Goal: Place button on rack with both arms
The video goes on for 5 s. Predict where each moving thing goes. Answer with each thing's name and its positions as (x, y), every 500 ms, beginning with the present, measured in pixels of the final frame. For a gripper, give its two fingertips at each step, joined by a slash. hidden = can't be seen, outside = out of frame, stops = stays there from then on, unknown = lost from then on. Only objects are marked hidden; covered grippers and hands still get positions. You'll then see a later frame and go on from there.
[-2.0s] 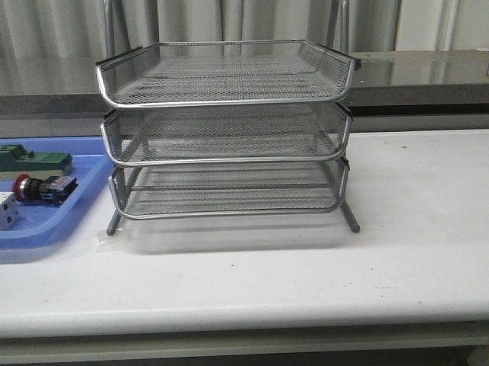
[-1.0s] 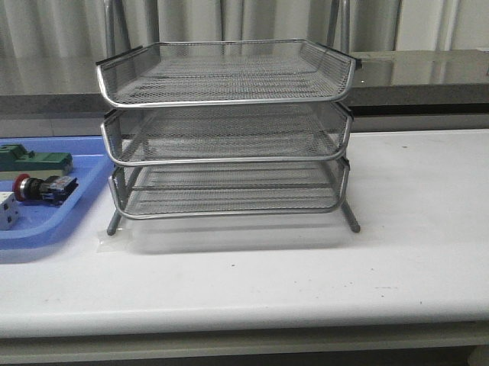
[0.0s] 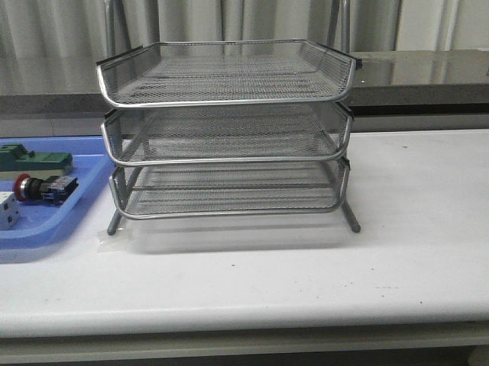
silver wire mesh tray: (227, 133) (227, 133) (227, 133) (227, 133) (226, 133) (224, 141) (224, 159) (224, 172) stops
robot's right gripper: outside (457, 62)/outside (355, 118)/(385, 154) (318, 135)/(344, 169) (296, 145)/(316, 171) (301, 163)/(309, 174) (332, 210)/(343, 225) (319, 205)/(356, 248) (355, 217)/(406, 254) outside outside

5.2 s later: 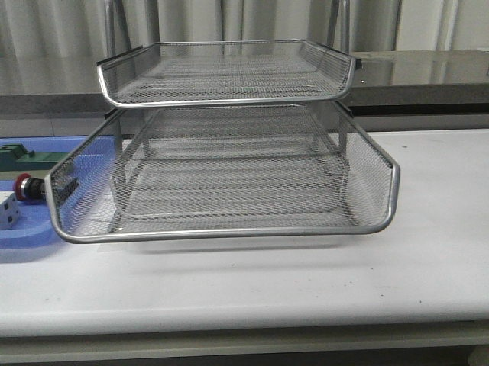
robot's left gripper: outside outside outside outside outside outside outside (29, 117)/(46, 142) (35, 141)/(45, 170) (39, 161)/(46, 191) (48, 184)/(55, 213)

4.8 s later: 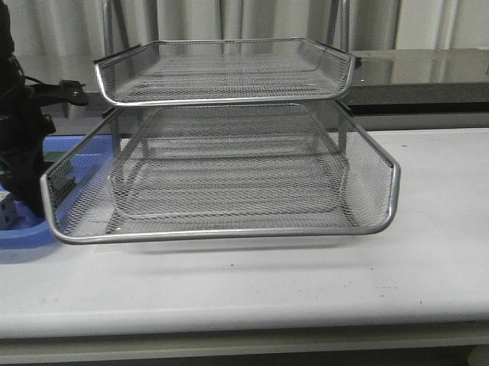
red push button switch: (45, 189) (43, 188) (38, 146) hidden hidden (115, 32) (191, 147) (196, 161) (199, 167) stops
robot's left gripper: (45, 179)/(52, 208) (50, 191)/(54, 209) (44, 171)/(47, 181) (24, 53)/(31, 62) outside (133, 39)/(137, 45) (212, 154)/(219, 166) (213, 164)/(223, 181) (211, 143)/(231, 163) (127, 7)/(150, 10) outside

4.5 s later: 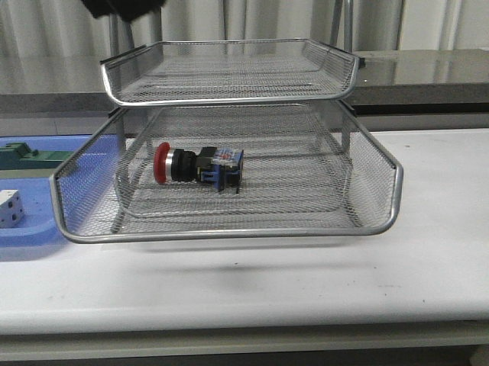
robot's left gripper: (121, 2)/(144, 5) outside outside outside stops
robot's right gripper: outside outside outside outside outside outside outside outside outside (358, 297)/(358, 297) (302, 301)/(302, 301)

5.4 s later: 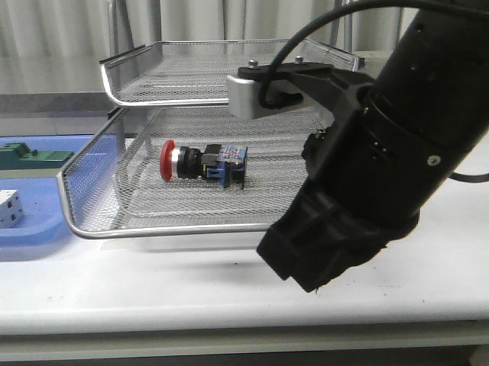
red push button switch: (204, 163) (211, 139) (212, 127) stops
silver wire mesh tray: (230, 169) (231, 146) (230, 133) stops
robot's right gripper: (302, 283)/(302, 283) (303, 240)/(303, 240) (275, 181)/(275, 181) (282, 163)/(282, 163) (375, 77)/(375, 77) outside outside outside outside outside outside

